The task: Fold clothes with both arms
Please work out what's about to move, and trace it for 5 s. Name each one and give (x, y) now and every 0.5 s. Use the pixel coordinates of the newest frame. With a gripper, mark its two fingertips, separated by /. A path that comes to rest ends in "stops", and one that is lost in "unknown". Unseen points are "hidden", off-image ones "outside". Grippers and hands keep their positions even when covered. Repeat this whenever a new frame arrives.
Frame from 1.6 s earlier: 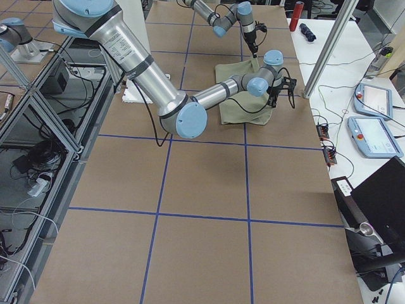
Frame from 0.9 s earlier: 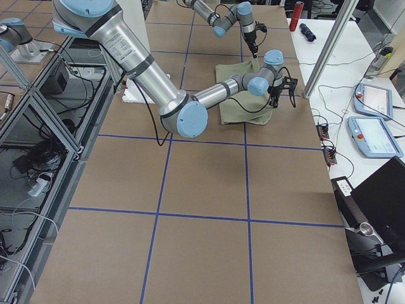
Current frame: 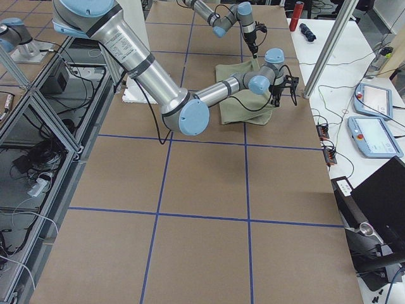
olive green shirt: (244, 93) (244, 94) (244, 94) (244, 94) (244, 94) (244, 94) (244, 94) (238, 99) (233, 105) (226, 110) (211, 117)
robot's right gripper: (277, 106)/(277, 106) (275, 105)/(275, 106) (272, 103)/(270, 107) (270, 99)/(267, 111) (246, 105)/(244, 118) (231, 112)/(229, 125) (228, 113)/(226, 124) (227, 119)/(226, 120) (221, 122)/(220, 122) (192, 128)/(192, 129) (163, 131)/(163, 132)

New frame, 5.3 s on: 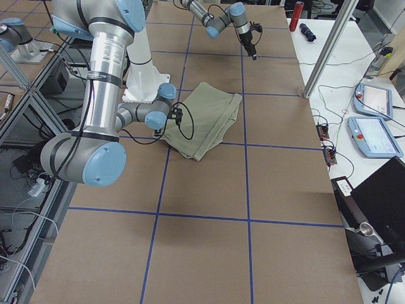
olive green shirt: (201, 121) (201, 121) (201, 121) (201, 121) (201, 121) (201, 121) (203, 119) (208, 113) (214, 106) (225, 99) (234, 94)
robot's left gripper: (250, 57)/(254, 61) (242, 62)/(245, 66) (215, 73)/(220, 77) (200, 81)/(206, 85) (198, 84)/(204, 88) (198, 85)/(204, 89) (201, 87)/(201, 88) (210, 84)/(211, 84) (228, 76)/(228, 76) (244, 70)/(244, 70) (262, 71)/(263, 71)
robot's right gripper: (157, 129)/(156, 133) (166, 117)/(164, 131) (190, 105)/(188, 120) (200, 98)/(197, 114) (201, 97)/(199, 112) (201, 96)/(199, 112) (201, 96)/(199, 112) (203, 96)/(201, 111) stops

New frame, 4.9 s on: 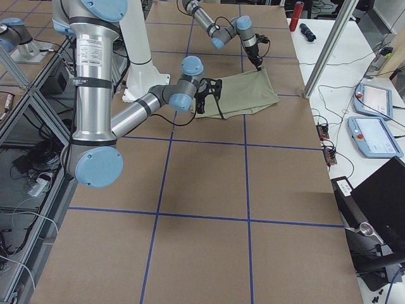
olive green shirt: (233, 94) (237, 95) (241, 95) (244, 95) stops
robot's left gripper: (258, 71)/(259, 71) (273, 73)/(274, 73) (279, 72)/(281, 73) (276, 69)/(281, 72) (265, 65)/(269, 68) (253, 57)/(256, 60) (245, 50)/(247, 53) stops
robot's right gripper: (205, 96)/(203, 112) (205, 96)/(203, 111) (206, 95)/(204, 111) (206, 96)/(204, 112) (208, 97)/(207, 112) (214, 94)/(214, 106) (215, 95)/(217, 105) (213, 98)/(216, 107) (209, 103)/(213, 110) stops

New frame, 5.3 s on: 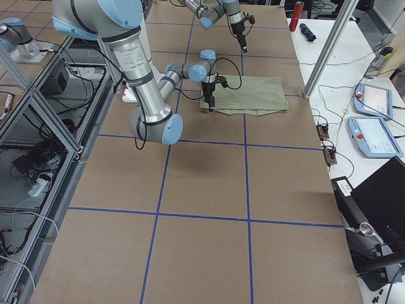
robot's right gripper: (207, 104)/(211, 111) (208, 105)/(212, 113) (210, 109)/(214, 117) (210, 114)/(215, 122) (216, 104)/(221, 112) (223, 101)/(228, 109) (227, 106)/(233, 113) (228, 109)/(233, 116) (231, 113)/(236, 121) (234, 119)/(240, 128) (240, 105)/(246, 113)

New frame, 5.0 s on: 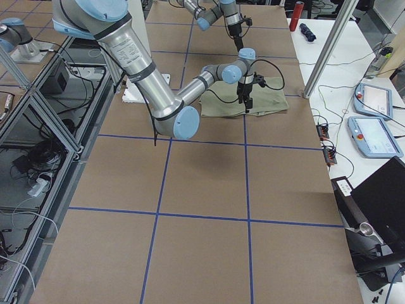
robot's right gripper: (241, 104)/(247, 113) (249, 104)/(255, 112) (251, 107)/(257, 115) (251, 108)/(258, 116) (253, 110)/(259, 118) (255, 112)/(261, 120) (257, 112)/(264, 120) (261, 111)/(267, 119) (264, 110)/(271, 118) (268, 109)/(275, 117) (273, 114)/(280, 122)

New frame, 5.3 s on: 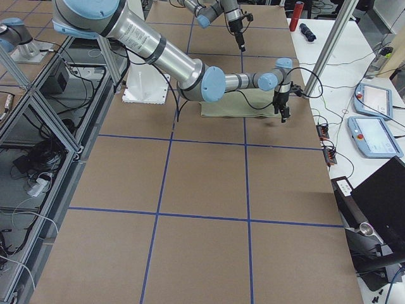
robot's left gripper: (241, 50)/(244, 52) (235, 53)/(238, 55) (217, 63)/(223, 65) (204, 70)/(211, 74) (202, 73)/(209, 78) (202, 76)/(208, 81) (204, 78)/(207, 81) stops
robot's right gripper: (276, 114)/(283, 122) (274, 103)/(280, 112) (256, 101)/(261, 112) (239, 98)/(243, 110) (237, 100)/(240, 111) (237, 100)/(240, 112) (237, 101)/(240, 113) (237, 102)/(240, 113) (236, 101)/(240, 113) (224, 99)/(224, 110) (212, 97)/(207, 108)

